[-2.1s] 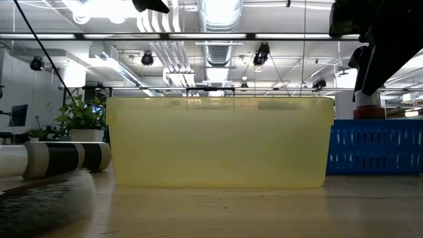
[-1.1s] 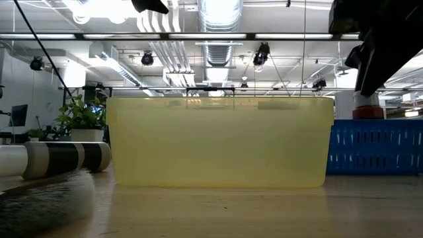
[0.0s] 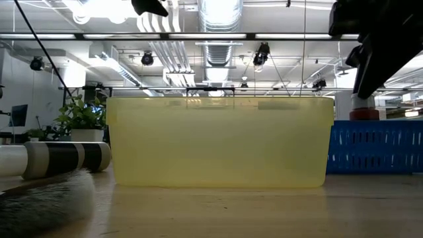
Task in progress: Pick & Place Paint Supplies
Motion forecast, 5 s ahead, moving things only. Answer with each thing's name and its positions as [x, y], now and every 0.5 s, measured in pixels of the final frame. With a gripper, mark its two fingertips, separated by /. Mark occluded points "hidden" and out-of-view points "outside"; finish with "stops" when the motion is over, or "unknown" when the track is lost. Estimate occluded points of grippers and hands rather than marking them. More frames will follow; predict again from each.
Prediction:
robot's right gripper: [361, 98]/[356, 100] [362, 92]/[353, 98] [379, 79]/[364, 89] [325, 49]/[325, 57] [312, 87]/[308, 87] [294, 112]/[291, 111] [299, 136]/[290, 134] [297, 143]/[287, 141] [295, 151]/[286, 147] [295, 157]/[292, 156] [234, 99]/[235, 100]

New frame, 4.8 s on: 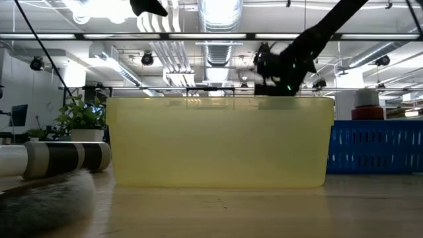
yellow paint bottle: hidden [230, 85] [228, 9] [225, 7] [223, 5] [220, 6] [212, 8] [206, 7] [201, 4] [198, 2] [197, 2]
robot's left gripper: [166, 16]/outside [167, 15]/outside [201, 14]/outside [223, 9]/outside [228, 11]/outside [229, 6]/outside [228, 6]/outside [210, 8]/outside stops
robot's right gripper: [265, 132]/[265, 132] [221, 70]/[222, 75] outside outside outside outside outside outside outside outside outside

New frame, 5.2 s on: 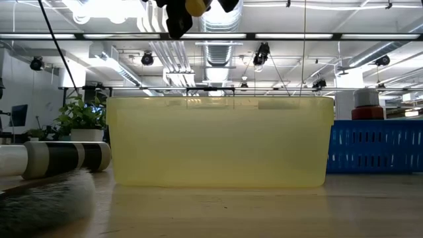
yellow paint bottle: [197, 3] [226, 12] [280, 40] [321, 72] [343, 102] [348, 119] [350, 127] [351, 130] stops
robot's left gripper: [209, 8]/outside [202, 21]/outside [193, 32]/[188, 5] stops
robot's right gripper: outside outside/[227, 0] [278, 15]/[273, 23] [322, 56]/[319, 64] [336, 79]/[334, 85] [343, 95]/[340, 99] [348, 102]/[345, 106] [348, 105]/[344, 108] [348, 109]/[344, 113] [353, 108]/[346, 114] [343, 101]/[337, 107]

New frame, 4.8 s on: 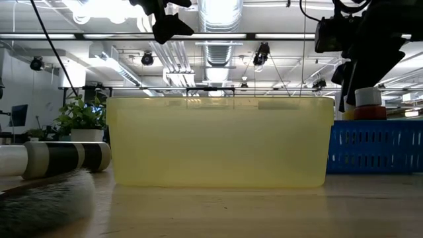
orange-red paint bottle: hidden hidden hidden hidden hidden hidden hidden [211, 60] [226, 34] [234, 22] [237, 24]
robot's left gripper: [192, 34]/[189, 6] [192, 36]/[189, 11] [144, 81]/[147, 74] [156, 112]/[170, 112] [158, 137]/[170, 140] [154, 151]/[164, 152] [179, 129]/[185, 125] [217, 61]/[223, 49] [235, 33]/[239, 20] [239, 27]/[242, 14] [242, 31]/[245, 20]
robot's right gripper: [348, 104]/[341, 111] [327, 80]/[324, 87] [315, 41]/[317, 52] [308, 23]/[311, 34] [306, 20]/[310, 33] [306, 21]/[310, 33] [303, 2]/[304, 17] outside [238, 5]/outside [233, 8]/[230, 0] [237, 15]/[235, 6]

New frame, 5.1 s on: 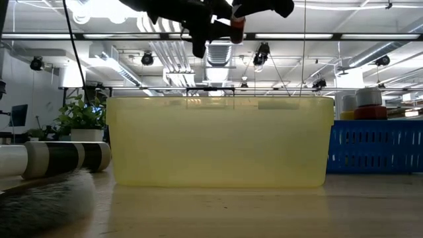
orange-red paint bottle: [237, 24] [237, 28] [237, 27] [238, 26] [242, 27] [265, 23] [287, 19] [304, 54] [309, 79] [311, 97] [314, 108]
robot's left gripper: [241, 33]/[244, 21] [241, 34]/[244, 23] [241, 34]/[244, 22] [242, 32]/[244, 20] [234, 42]/[239, 18] [208, 36]/[215, 13] [196, 33]/[204, 10] [194, 43]/[202, 20] stops
robot's right gripper: [237, 15]/[235, 6] [240, 23]/[238, 14] [240, 25]/[238, 16] [239, 20]/[238, 14] [241, 18]/[240, 13] outside outside/[286, 4] [307, 31]/[305, 39] [309, 55]/[307, 62] [309, 69]/[307, 75] [314, 84]/[312, 89]

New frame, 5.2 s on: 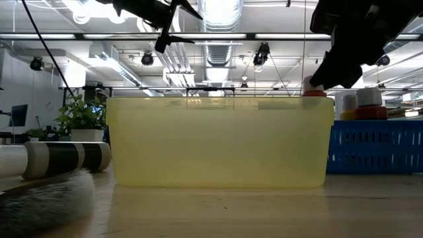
orange-red paint bottle: [315, 114] [315, 122] [316, 129] stops
white paint bottle: [54, 159] [54, 159] [54, 159] [54, 159] [54, 159] [54, 159] [54, 159] [54, 159] [47, 159] [82, 104] [140, 32]
robot's left gripper: [194, 42]/[203, 19] [194, 42]/[203, 19] [194, 41]/[203, 18] [195, 41]/[203, 18] [198, 35]/[204, 9] [126, 82]/[138, 63] [76, 121]/[104, 101] [78, 151]/[107, 136] [66, 169]/[91, 167] [72, 140]/[81, 138] [164, 29]/[171, 17]
robot's right gripper: [311, 86]/[309, 92] [311, 94]/[309, 98] [310, 97]/[308, 101] [308, 98]/[305, 104] [295, 69]/[294, 79] outside/[273, 3] outside outside outside outside outside

